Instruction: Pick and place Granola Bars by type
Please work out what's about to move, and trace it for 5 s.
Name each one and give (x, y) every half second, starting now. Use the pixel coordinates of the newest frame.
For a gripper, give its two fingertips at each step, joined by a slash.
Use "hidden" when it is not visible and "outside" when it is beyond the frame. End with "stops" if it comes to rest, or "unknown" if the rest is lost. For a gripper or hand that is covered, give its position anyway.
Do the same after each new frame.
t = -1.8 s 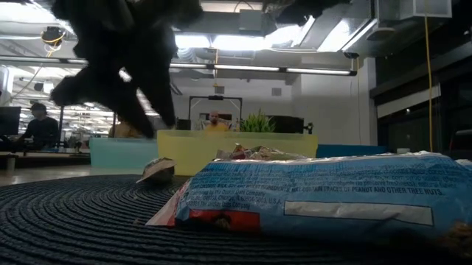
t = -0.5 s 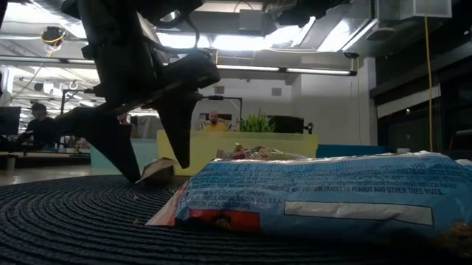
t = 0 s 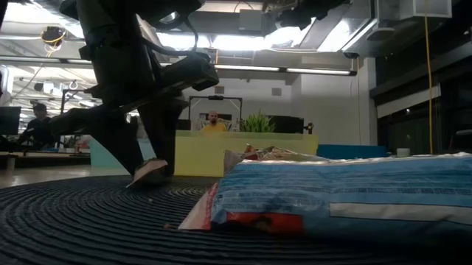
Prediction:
brown and white granola bar: (149, 173) (151, 129) hidden hidden hidden hidden hidden hidden hidden hidden (296, 19)
robot's left gripper: (147, 181)/(167, 175) (159, 135)/(165, 132) (153, 12)/(157, 8) outside outside outside outside outside outside outside outside
robot's right gripper: (286, 19)/(281, 25) (288, 21)/(283, 27) (287, 21)/(284, 29) outside outside outside outside outside outside outside outside

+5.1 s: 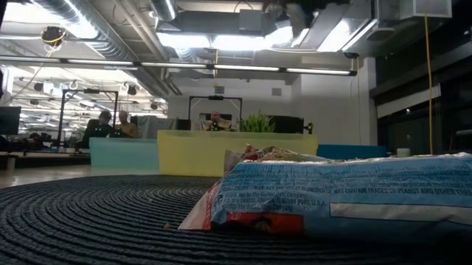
brown and white granola bar: (296, 19) (306, 53) (316, 87) (323, 120) (319, 137) hidden hidden hidden hidden hidden hidden
robot's left gripper: outside outside outside outside outside outside outside outside outside (171, 27)/(181, 23) (187, 20)/(192, 11)
robot's right gripper: outside/(282, 4) (324, 23)/(325, 25) (316, 73)/(317, 74) (302, 115)/(303, 115) (298, 138)/(298, 138) (295, 144)/(295, 144) (300, 145)/(299, 145) (303, 128)/(303, 128) (307, 69)/(307, 69) (322, 48)/(322, 49) (366, 23)/(363, 25)

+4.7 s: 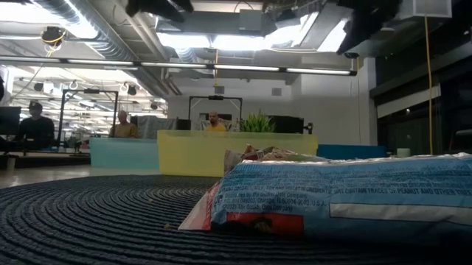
robot's left gripper: (185, 21)/(192, 12) (187, 19)/(192, 10) (189, 15)/(191, 4) (190, 11)/(190, 1) stops
robot's right gripper: (338, 53)/(337, 54) (375, 10)/(371, 13) (364, 23)/(359, 27) (349, 54)/(346, 58) (337, 97)/(336, 100) (330, 139)/(337, 143) (323, 164)/(332, 162) (335, 176)/(345, 173) (335, 181)/(343, 180) (338, 180)/(340, 180) (366, 168)/(367, 168)

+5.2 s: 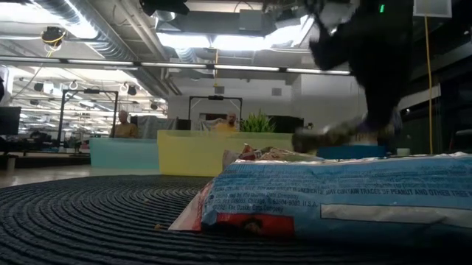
dark and gold granola bar: (345, 132) (325, 98) (306, 64) (282, 57) (257, 87) (243, 119) hidden hidden hidden hidden hidden
robot's right gripper: (373, 134)/(374, 135) (371, 67)/(372, 70) (338, 64)/(339, 66) (304, 53)/(304, 54) (272, 83)/(273, 84) (257, 111)/(257, 112) (242, 147)/(242, 148) (238, 153)/(239, 154) (246, 151)/(249, 153) (285, 98)/(286, 99) (372, 48)/(365, 56)

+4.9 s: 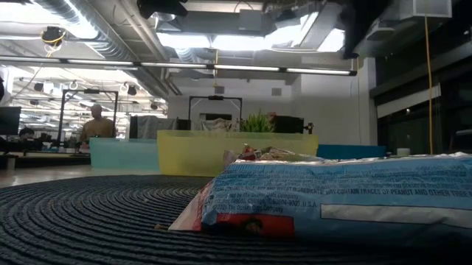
blue granola bar: hidden hidden hidden hidden hidden hidden hidden hidden (432, 19) (380, 35) (330, 67)
robot's right gripper: (346, 56)/(343, 61) outside/(451, 6) outside outside outside outside outside outside outside (432, 43)/(431, 52) (339, 78)/(338, 83)

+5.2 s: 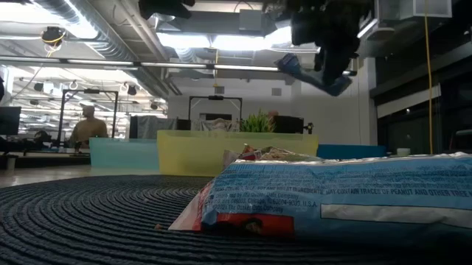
blue granola bar: (313, 76) (276, 68) (262, 99) (239, 131) hidden hidden hidden hidden hidden hidden hidden
robot's left gripper: (191, 16)/(193, 5) (190, 19)/(194, 11) (189, 20)/(194, 11) (189, 20)/(194, 11) (189, 20)/(194, 11) (189, 20)/(194, 10) (189, 20)/(194, 9) (191, 28)/(194, 15) (209, 52)/(206, 37) (222, 60)/(216, 46) (218, 115)/(215, 97)
robot's right gripper: (325, 85)/(324, 90) (285, 76)/(285, 79) (271, 104)/(271, 105) (251, 134)/(251, 135) (248, 157)/(249, 158) (247, 158)/(248, 159) (250, 151)/(252, 152) (271, 101)/(274, 103) (308, 67)/(311, 76) (317, 48)/(317, 61) (322, 45)/(317, 57)

